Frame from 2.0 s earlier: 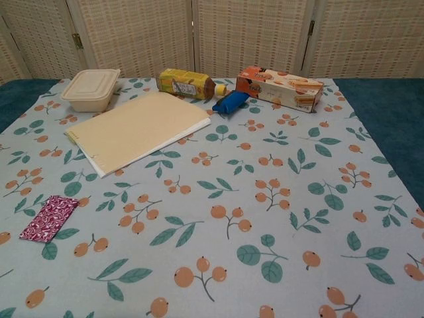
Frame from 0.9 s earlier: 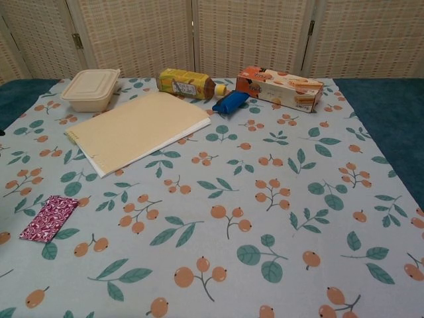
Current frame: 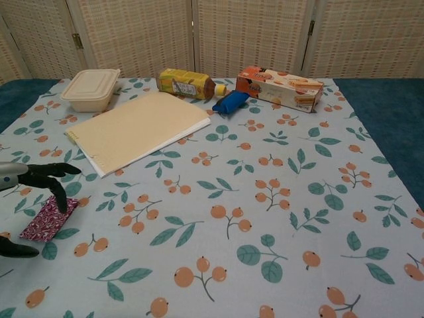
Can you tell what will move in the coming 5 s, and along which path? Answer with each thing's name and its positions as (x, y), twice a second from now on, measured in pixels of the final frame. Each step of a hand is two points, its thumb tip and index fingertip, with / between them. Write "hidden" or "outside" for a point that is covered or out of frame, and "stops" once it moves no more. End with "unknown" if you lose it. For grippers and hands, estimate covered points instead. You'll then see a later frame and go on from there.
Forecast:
magenta patterned card: (50, 218) (50, 218) (50, 218) (44, 216) (35, 213) (24, 210) (20, 209) (19, 209) (17, 209) (13, 208) (5, 203)
magenta patterned card: hidden hidden hidden (50, 218) (48, 217) (46, 217) (46, 217) (46, 217) (43, 216) (34, 214) (17, 210)
left robot hand: (38, 253)/(63, 211) (44, 256)/(65, 217) (44, 262)/(63, 224) (40, 259)/(56, 224) (34, 252)/(49, 220) (26, 242)/(38, 212) (22, 236)/(34, 205) (40, 244)/(52, 212) (46, 251)/(59, 218) (39, 248)/(50, 217) (21, 240)/(31, 212)

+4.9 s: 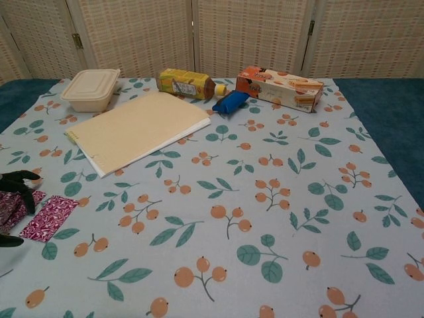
magenta patterned card: (5, 203) (5, 199) (5, 198) (5, 198) (5, 198) (5, 198) (3, 195) stops
left robot hand: (23, 241)/(32, 213) (13, 232)/(23, 202) (0, 222)/(8, 190) (0, 220)/(6, 188) (0, 227)/(22, 196) (0, 237)/(24, 206) (0, 238)/(8, 208) (0, 237)/(2, 206) (0, 235)/(11, 205) (0, 238)/(6, 209) (0, 236)/(1, 205)

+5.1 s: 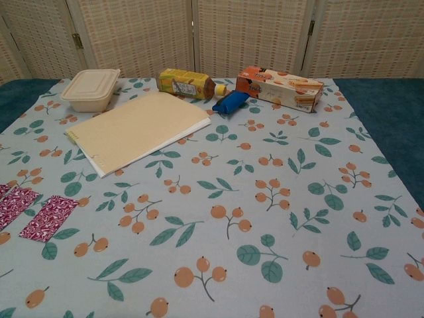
magenta patterned card: (49, 219) (49, 219) (49, 219) (49, 219) (49, 219) (49, 219) (50, 219) (54, 217) (17, 192) hidden hidden
left robot hand: (0, 235)/(0, 204) (0, 237)/(2, 206) (0, 233)/(4, 198) (0, 235)/(25, 193) (17, 241)/(51, 193) (30, 244)/(65, 195) (34, 244)/(64, 197) (38, 239)/(65, 195) (6, 214)/(26, 171) outside outside

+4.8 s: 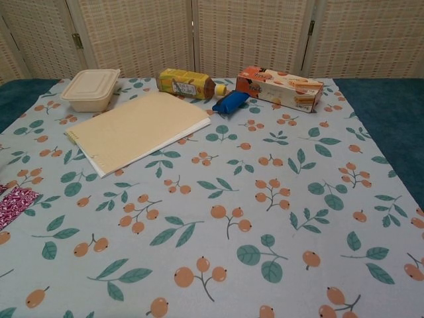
magenta patterned card: (11, 208) (11, 208) (11, 208) (11, 208) (11, 208) (10, 208) (9, 207) (3, 193) hidden hidden hidden
left robot hand: outside outside outside outside (0, 227)/(26, 182) (0, 231)/(29, 188) (0, 227)/(24, 187) (0, 216)/(5, 177) outside outside outside

